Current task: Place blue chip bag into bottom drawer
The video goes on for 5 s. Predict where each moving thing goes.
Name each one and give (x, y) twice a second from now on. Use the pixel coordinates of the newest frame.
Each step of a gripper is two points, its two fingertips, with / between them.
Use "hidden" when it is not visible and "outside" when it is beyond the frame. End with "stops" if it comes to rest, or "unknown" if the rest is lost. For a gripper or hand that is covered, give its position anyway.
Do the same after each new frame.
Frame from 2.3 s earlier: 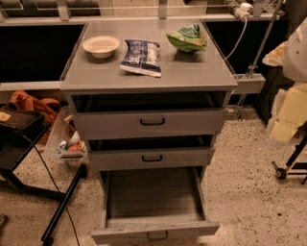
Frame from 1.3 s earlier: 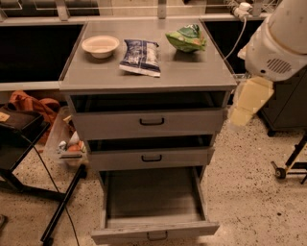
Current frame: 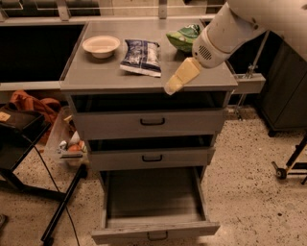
robot gripper: (167, 92)/(198, 44) (163, 87)/(196, 43) (153, 74)/(190, 44) (142, 61)/(184, 46) (137, 56)/(182, 49) (133, 51)/(179, 51) (128, 46)/(175, 50) (121, 49)/(169, 51) (119, 54)/(167, 56) (129, 54)/(158, 55) (134, 51)/(153, 52)

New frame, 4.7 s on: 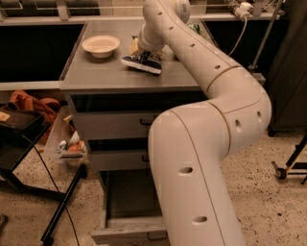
blue chip bag: (143, 56) (145, 54) (153, 54) (163, 58) (175, 72) (174, 93) (170, 117) (173, 127) (176, 137) (177, 152) (174, 175)
robot gripper: (133, 54)/(154, 54) (137, 51)/(153, 52) (145, 52)/(158, 50) (154, 57)/(164, 54) (163, 71)/(173, 66) (162, 93)/(171, 87) (156, 118)/(165, 112) (159, 128)/(167, 122) (162, 138)/(169, 132) (164, 152)/(170, 146) (163, 173)/(168, 169)

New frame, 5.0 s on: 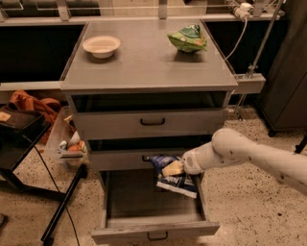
blue chip bag: (174, 175) (163, 183) (162, 190) (161, 193) (160, 199) (154, 205) (148, 208) (141, 209) (134, 214) stops
robot gripper: (163, 173)/(168, 169) (154, 178)/(160, 176) (153, 185)/(158, 184) (153, 188)/(158, 187) (153, 194)/(158, 193) (148, 199)/(153, 200) (142, 202)/(147, 203) (134, 202)/(143, 207) (123, 202)/(144, 217) (127, 198)/(149, 212) (133, 190)/(156, 203)

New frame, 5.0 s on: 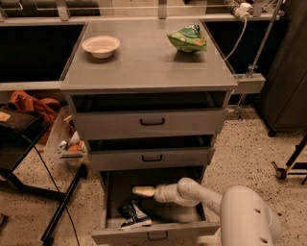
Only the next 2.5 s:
robot gripper: (133, 190)/(156, 203) (145, 186)/(168, 197) (161, 182)/(182, 193) (173, 179)/(194, 191) (178, 178)/(202, 189) (180, 178)/(206, 188)

